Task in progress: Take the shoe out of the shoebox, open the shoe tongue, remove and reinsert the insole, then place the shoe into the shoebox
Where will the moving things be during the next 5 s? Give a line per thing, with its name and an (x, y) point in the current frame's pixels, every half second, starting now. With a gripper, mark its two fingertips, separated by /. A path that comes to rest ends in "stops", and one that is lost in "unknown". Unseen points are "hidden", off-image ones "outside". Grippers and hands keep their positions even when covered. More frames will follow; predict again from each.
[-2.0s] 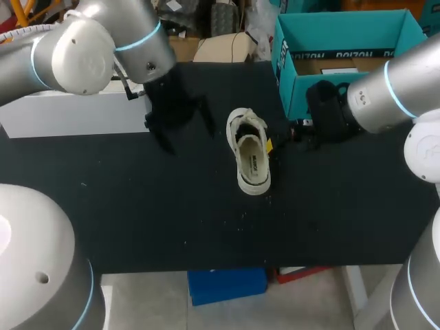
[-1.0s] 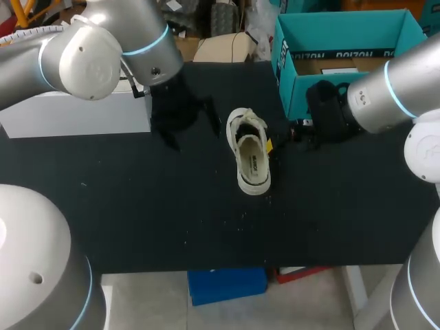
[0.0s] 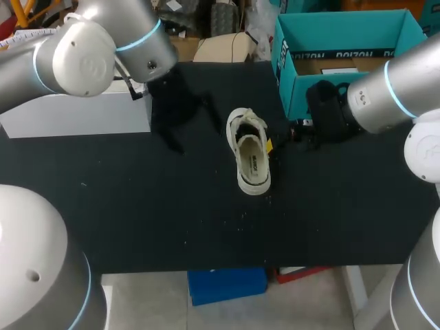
black and white canvas shoe: (249, 151) (249, 151) (249, 151) (249, 151) (249, 151) (249, 151) (249, 151) (249, 151) (249, 151) (249, 151) (253, 138)
robot's left gripper: (220, 134)/(188, 152) (201, 134)/(176, 160) (186, 125)/(175, 153) (168, 127)/(162, 155) stops
robot's right gripper: (267, 149)/(294, 150) (267, 149)/(294, 150) (267, 149)/(294, 150) (271, 150)/(299, 151) (258, 139)/(290, 138) (250, 130)/(280, 123) (256, 129)/(278, 124) (262, 136)/(280, 131) (263, 142)/(276, 138) (260, 147)/(274, 143) (261, 153)/(270, 150)

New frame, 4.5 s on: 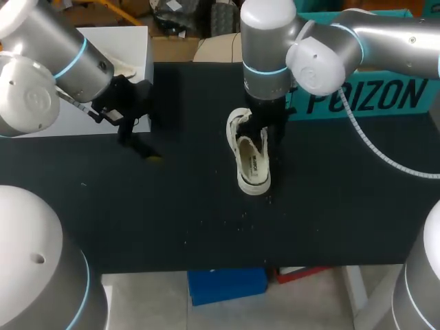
black and white canvas shoe: (249, 151) (253, 138) (258, 125) (263, 114) (271, 108) (298, 78) (326, 48) (347, 35) (358, 41) (355, 57) (353, 70)
robot's right gripper: (260, 147)/(274, 143) (261, 153)/(270, 150) (265, 143)/(265, 143) (279, 103)/(279, 103) (281, 98)/(281, 98) (305, 68)/(305, 68) (333, 33)/(333, 33) (352, 24)/(352, 24) (363, 31)/(363, 30) (359, 51)/(359, 51) (355, 67)/(355, 67)

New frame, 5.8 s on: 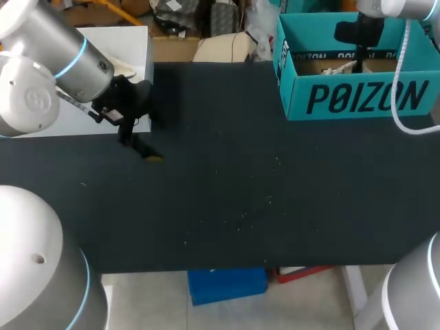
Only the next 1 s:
robot's right gripper: (352, 80)/(352, 75) (355, 65)/(359, 49) (347, 44)/(355, 26)

